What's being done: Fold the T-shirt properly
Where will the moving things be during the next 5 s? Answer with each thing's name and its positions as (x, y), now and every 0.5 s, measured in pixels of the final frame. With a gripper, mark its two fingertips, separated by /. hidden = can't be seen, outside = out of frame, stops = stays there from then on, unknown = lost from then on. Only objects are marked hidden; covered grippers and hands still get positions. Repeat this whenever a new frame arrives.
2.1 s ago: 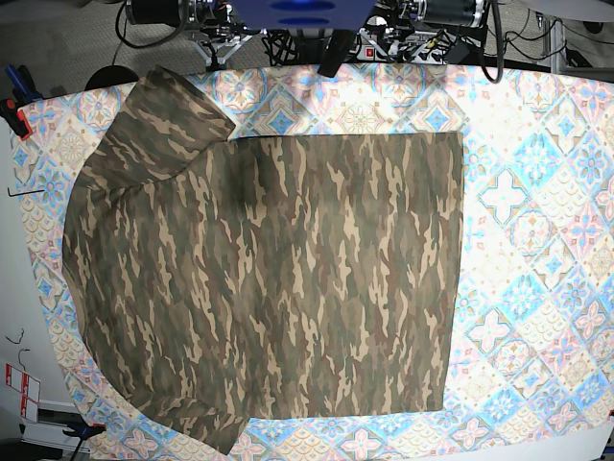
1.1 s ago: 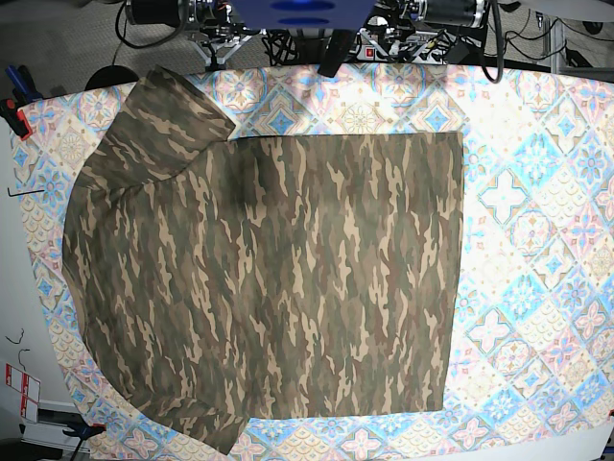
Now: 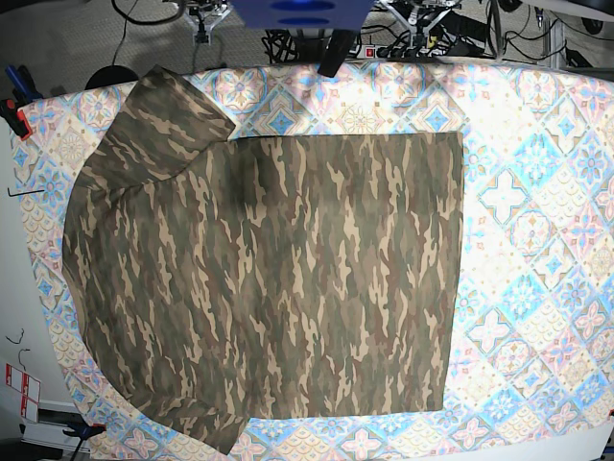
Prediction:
robot's left gripper: (394, 14)/(394, 14) (399, 5)/(399, 5) (402, 11)/(402, 11) (402, 30)/(402, 30) (415, 50)/(414, 50) (413, 94)/(411, 94) (419, 127)/(418, 127) (423, 130)/(421, 130) (408, 114)/(405, 114) (386, 97)/(364, 94) (434, 116)/(398, 109)
robot's right gripper: (209, 2)/(209, 2) outside outside outside (155, 10)/(154, 10) (141, 42)/(141, 42) (109, 90)/(108, 90) (111, 108)/(95, 107) (129, 112)/(106, 113) (124, 113)/(101, 114) (135, 110)/(112, 110)

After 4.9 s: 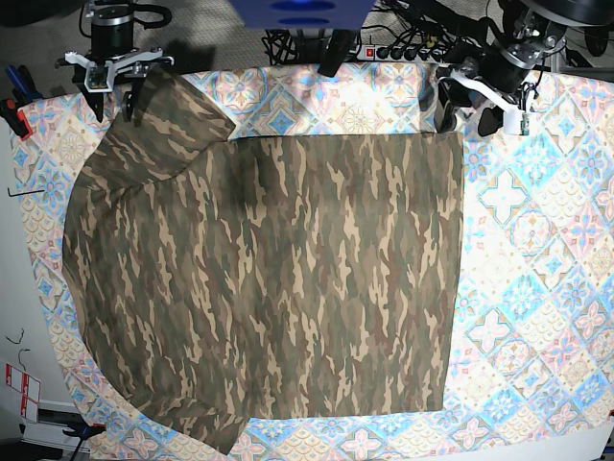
robot's left gripper: (434, 116)/(398, 109) (465, 125)/(429, 122) (464, 122)/(428, 119) (458, 124)/(422, 120) (457, 127)/(421, 123) (467, 139)/(431, 136) (467, 138)/(431, 135) (467, 137)/(431, 134) (467, 138)/(431, 134) (454, 154)/(421, 151) (469, 138)/(440, 141)
robot's right gripper: (134, 110)/(111, 110) (148, 104)/(126, 104) (125, 136)/(104, 130) (150, 125)/(129, 118) (192, 109)/(173, 106) (178, 106)/(164, 104) (137, 105)/(117, 100) (164, 114)/(145, 112) (186, 102)/(174, 102) stops

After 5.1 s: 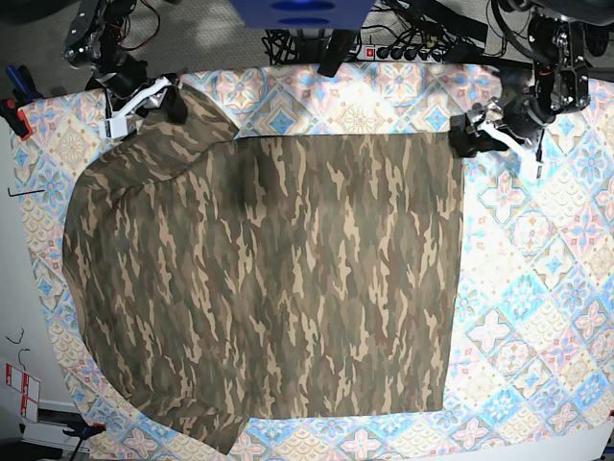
camouflage T-shirt: (262, 269) (262, 269) (262, 269) (261, 270) (263, 267) (271, 261) (277, 265) (281, 281) (284, 291) (285, 294) (286, 296)
robot's left gripper: (455, 138)/(426, 137) (437, 141)/(409, 139) (402, 149)/(378, 146) (375, 130)/(375, 130) (372, 96)/(372, 95) (404, 100)/(403, 100) (425, 152)/(424, 152) (437, 188)/(436, 188) (452, 207)/(451, 207) (454, 221)/(453, 221) (453, 236)/(452, 236)
robot's right gripper: (190, 100)/(172, 101) (189, 100)/(172, 101) (188, 98)/(171, 99) (176, 95)/(175, 95) (138, 103)/(137, 103) (115, 112)/(114, 113) (106, 145)/(105, 145) (98, 192)/(97, 193) (120, 229)/(118, 230) (135, 261)/(134, 262) (158, 278)/(157, 279)

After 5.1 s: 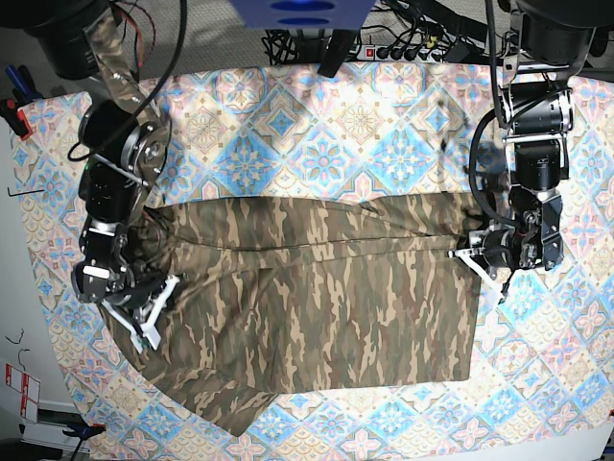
robot's left gripper: (452, 236)/(451, 236) (452, 239)/(451, 239) (464, 253)/(437, 255) (455, 306)/(423, 304) (481, 247)/(448, 244) (478, 226)/(445, 221) (477, 222)/(445, 217) (477, 222)/(445, 217) (489, 239)/(457, 236) (496, 209)/(467, 211) (444, 221)/(418, 214)
robot's right gripper: (163, 287)/(162, 288) (178, 298)/(175, 299) (194, 315)/(172, 325) (180, 333)/(156, 342) (133, 296)/(106, 297) (103, 232)/(79, 226) (113, 226)/(90, 219) (124, 217)/(101, 210) (126, 218)/(102, 210) (129, 209)/(105, 205) (132, 208)/(107, 204)

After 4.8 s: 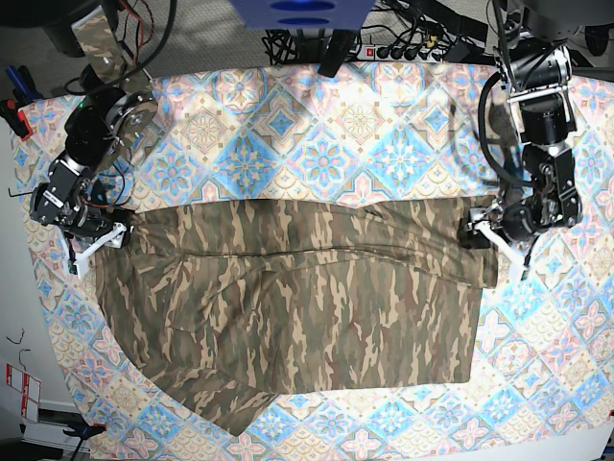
camouflage T-shirt: (289, 298) (287, 296) (283, 278) (278, 248) (256, 212) (257, 211) (257, 211) (257, 211) (255, 210) (252, 205) (259, 191)
robot's left gripper: (471, 224)/(444, 222) (434, 207)/(423, 205) (424, 179)/(418, 177) (439, 141)/(433, 137) (432, 111)/(426, 108) (442, 85)/(437, 83) (457, 145)/(431, 129) (454, 173)/(428, 158) (421, 165)/(399, 154) (404, 120)/(402, 119) (428, 99)/(427, 99)
robot's right gripper: (132, 209)/(107, 205) (124, 207)/(111, 205) (120, 201)/(117, 201) (96, 144)/(94, 144) (76, 100)/(74, 101) (77, 100)/(75, 100) (79, 100)/(71, 100) (80, 100)/(72, 100) (79, 100)/(71, 100) (77, 100)/(74, 100) (75, 103)/(73, 104)

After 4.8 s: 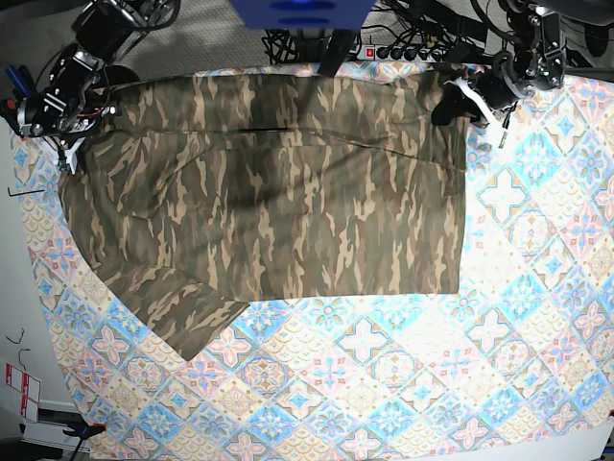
robot's left gripper: (419, 100)/(417, 99) (432, 104)/(425, 101) (474, 129)/(459, 123) (469, 184)/(451, 174) (475, 228)/(456, 218) (477, 217)/(459, 207) (483, 205)/(465, 195) (483, 203)/(465, 194) (486, 215)/(468, 205) stops
robot's right gripper: (76, 102)/(74, 102) (80, 104)/(64, 105) (54, 129)/(30, 131) (36, 183)/(10, 184) (85, 251)/(60, 255) (143, 292)/(117, 297) (138, 268)/(115, 270) (154, 249)/(130, 251) (155, 249)/(131, 252) (108, 236)/(85, 237) (142, 242)/(118, 244)

